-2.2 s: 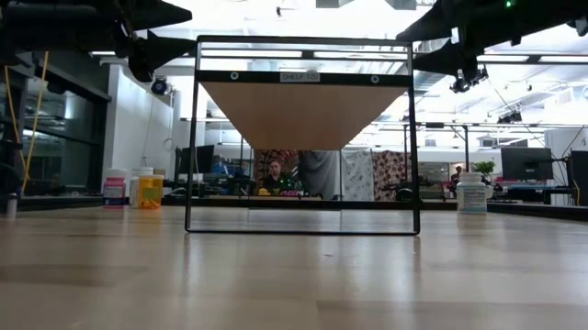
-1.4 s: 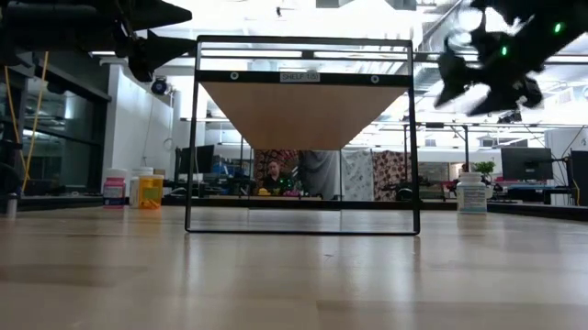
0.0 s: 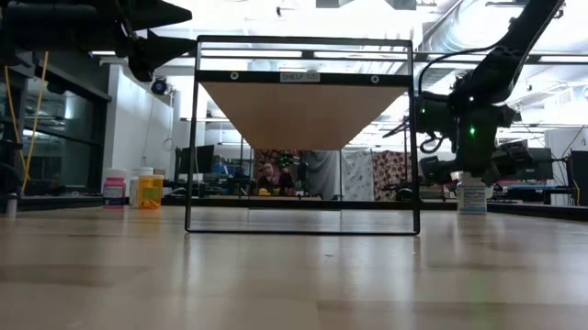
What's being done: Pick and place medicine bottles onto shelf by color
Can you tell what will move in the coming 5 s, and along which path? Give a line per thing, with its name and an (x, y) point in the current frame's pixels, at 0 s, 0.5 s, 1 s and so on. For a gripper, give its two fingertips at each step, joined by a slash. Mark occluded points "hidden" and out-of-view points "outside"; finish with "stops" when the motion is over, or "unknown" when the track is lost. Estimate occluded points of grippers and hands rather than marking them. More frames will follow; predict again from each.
white bottle with blue label: (471, 193) (471, 193) (468, 184) (464, 171) hidden hidden hidden hidden hidden hidden hidden
robot's right gripper: (449, 190)/(483, 185) (450, 202)/(485, 197) (458, 204)/(481, 200) (448, 179)/(469, 176) (392, 67)/(401, 80) (348, 46)/(353, 62) (306, 84)/(319, 92) (304, 106)/(316, 110) (304, 106)/(317, 111) (304, 107)/(319, 111) (299, 99)/(319, 104)

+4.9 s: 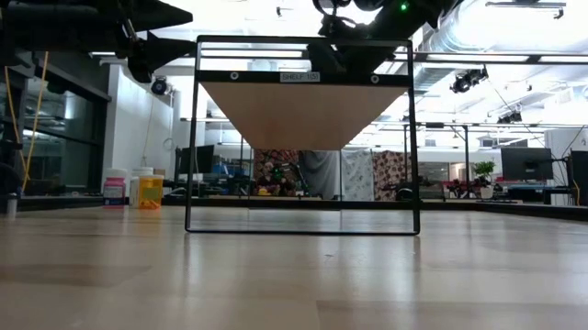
orange pill bottle: (151, 192) (151, 192) (151, 192) (151, 192) (151, 192) (151, 192) (151, 192) (151, 192) (158, 192) (166, 192) (168, 192)
robot's left gripper: (196, 43)/(193, 17) (196, 43)/(193, 17) (196, 46)/(193, 20) (196, 45)/(193, 19) (196, 46)/(193, 21) (196, 47)/(194, 22) (160, 126)/(181, 120) (147, 165)/(170, 167) (152, 175)/(174, 179) (164, 177)/(186, 178) (170, 168)/(192, 168)
robot's right gripper: (301, 103)/(322, 108) (308, 84)/(326, 89) (366, 93)/(386, 89) (422, 74)/(432, 89) (435, 54)/(437, 77) (435, 61)/(438, 83) stops

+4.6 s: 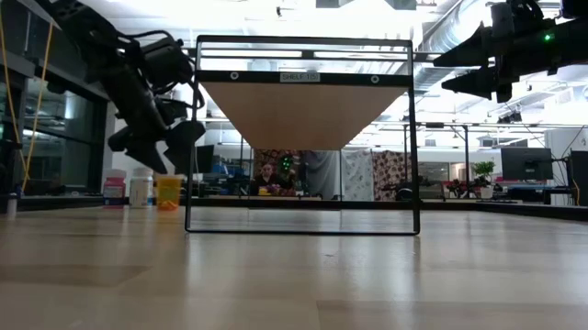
orange pill bottle: (168, 192) (168, 192) (168, 192) (168, 191) (168, 183) (167, 176) (177, 137) (191, 84) hidden hidden hidden
robot's left gripper: (167, 177)/(189, 177) (169, 167)/(190, 167) (161, 170)/(184, 171) (166, 184)/(189, 185) (167, 192)/(189, 193) (166, 194)/(180, 196) (172, 150)/(185, 146) (211, 83)/(221, 76) (244, 105)/(255, 103) (262, 110)/(274, 107) (267, 114)/(278, 113)

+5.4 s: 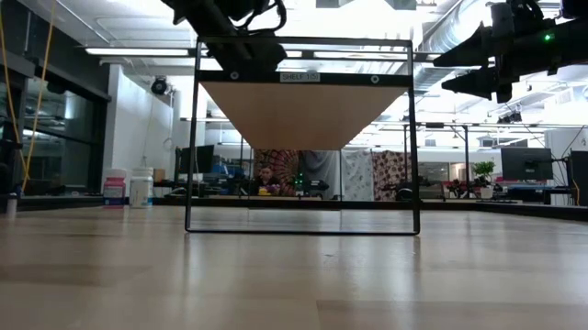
white medicine bottle: (141, 188) (141, 188) (141, 188) (141, 188) (141, 188) (141, 188) (141, 188) (141, 188) (149, 179) (161, 140) (174, 100)
robot's left gripper: (269, 114)/(280, 112) (269, 114)/(283, 112) (272, 77)/(287, 69) (223, 48)/(238, 33) (151, 145)/(175, 149) (142, 161)/(165, 170) (140, 164)/(164, 173) (133, 182)/(155, 196) (139, 186)/(158, 196) (160, 174)/(175, 180) (179, 105)/(193, 103)

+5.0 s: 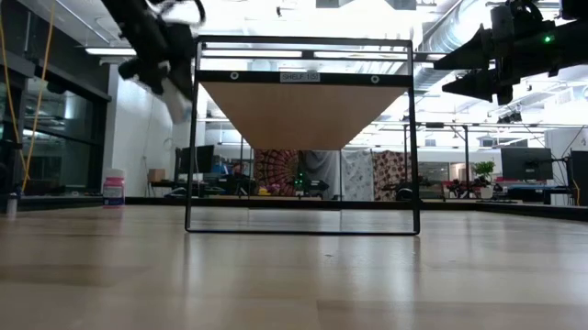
white medicine bottle: (174, 100) (227, 74) (270, 53) hidden hidden hidden hidden hidden hidden hidden hidden
robot's left gripper: (179, 105)/(193, 103) (212, 56)/(222, 46) (286, 62)/(296, 59) (297, 92)/(307, 91) (296, 96)/(306, 95) (297, 96)/(306, 95) (295, 90)/(307, 88) (260, 22)/(272, 10) (180, 86)/(201, 86) (130, 138)/(156, 146) (94, 164)/(125, 169)

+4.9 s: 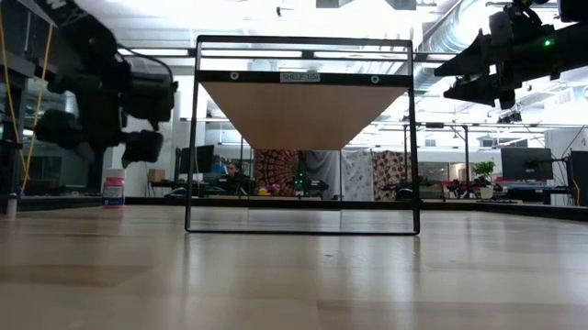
pink bottle with white cap: (114, 189) (114, 189) (119, 188) (143, 167) (194, 115) (244, 63) hidden (267, 63) hidden hidden hidden
robot's left gripper: (95, 161)/(126, 167) (104, 176)/(134, 178) (105, 179)/(131, 180) (140, 159)/(156, 160) (184, 83)/(195, 79) (246, 65)/(254, 60) (269, 78)/(280, 78) (270, 62)/(278, 58) (268, 81)/(278, 76) (266, 85)/(276, 79) (254, 55)/(266, 43)

